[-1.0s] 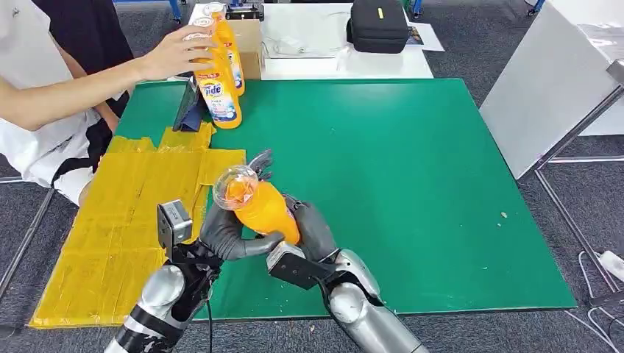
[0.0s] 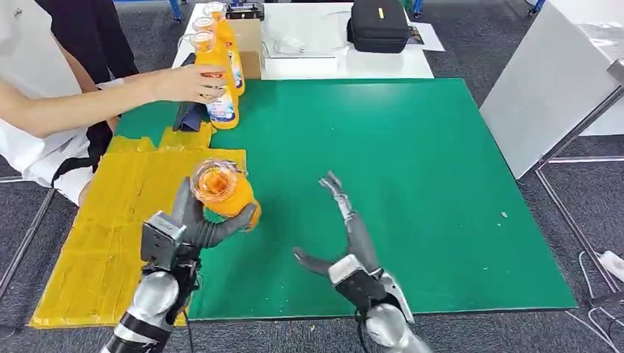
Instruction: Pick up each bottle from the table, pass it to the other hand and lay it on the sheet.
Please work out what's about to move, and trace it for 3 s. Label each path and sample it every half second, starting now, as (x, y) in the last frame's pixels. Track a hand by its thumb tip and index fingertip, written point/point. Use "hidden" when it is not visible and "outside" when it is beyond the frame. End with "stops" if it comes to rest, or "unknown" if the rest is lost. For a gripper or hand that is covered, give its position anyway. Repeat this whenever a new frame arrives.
orange detergent bottle: (227, 194) (184, 189) (172, 197) (174, 192) (176, 188) stops
left robot hand: (253, 207)/(202, 171) (220, 200)/(218, 171) (209, 205)/(215, 179) (208, 206)/(205, 172) (210, 210)/(205, 171) (228, 230)/(213, 176) (245, 249)/(219, 181)
right robot hand: (294, 251)/(326, 179) (335, 245)/(386, 166) (332, 248)/(381, 164) (326, 251)/(366, 169) (322, 252)/(359, 173) (358, 257)/(401, 189) (394, 261)/(445, 204)
human hand: (210, 71)/(225, 68) (149, 78)/(156, 81) (141, 94)/(149, 97) (142, 97)/(150, 100) (142, 97)/(150, 99) (138, 95)/(147, 99) (135, 94)/(143, 98)

